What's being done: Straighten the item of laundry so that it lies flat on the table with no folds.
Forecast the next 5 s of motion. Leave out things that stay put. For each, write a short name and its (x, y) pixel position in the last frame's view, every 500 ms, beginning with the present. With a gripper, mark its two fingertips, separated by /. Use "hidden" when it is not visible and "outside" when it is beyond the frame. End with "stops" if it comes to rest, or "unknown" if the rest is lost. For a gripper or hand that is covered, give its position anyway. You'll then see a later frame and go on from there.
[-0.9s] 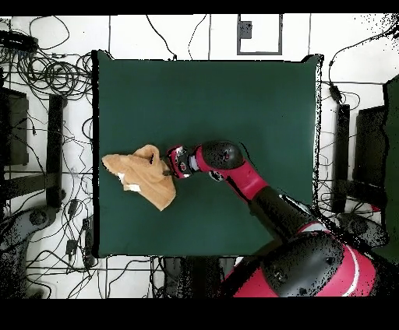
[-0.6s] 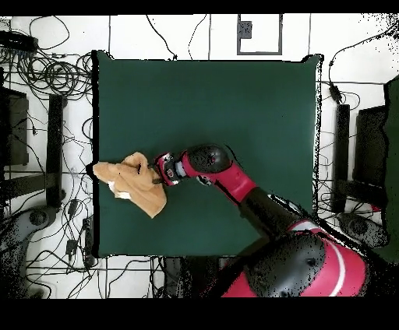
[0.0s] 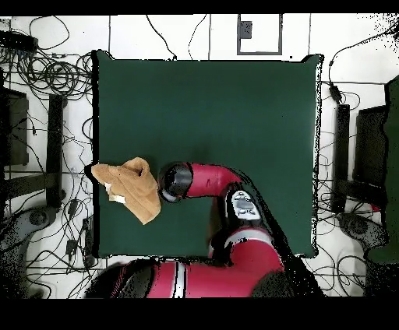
gripper: (178, 184)/(187, 190) (198, 161)/(209, 167) (219, 137)/(222, 148) (217, 136)/(219, 147) (197, 139)/(200, 151) (195, 143)/(197, 154) (183, 152)/(187, 163) (171, 159)/(174, 170) (156, 164)/(158, 176) (133, 167)/(135, 179) (129, 175)/(133, 186)

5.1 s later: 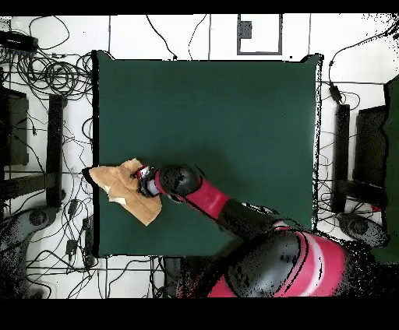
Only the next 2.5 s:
orange towel: (130, 189) (130, 186) (173, 156) (198, 140) (205, 137) (211, 134)
gripper: (130, 176)/(134, 187) (132, 177)/(142, 184) (161, 150)/(172, 155) (209, 124)/(220, 129) (223, 124)/(233, 130) (233, 124)/(239, 134)

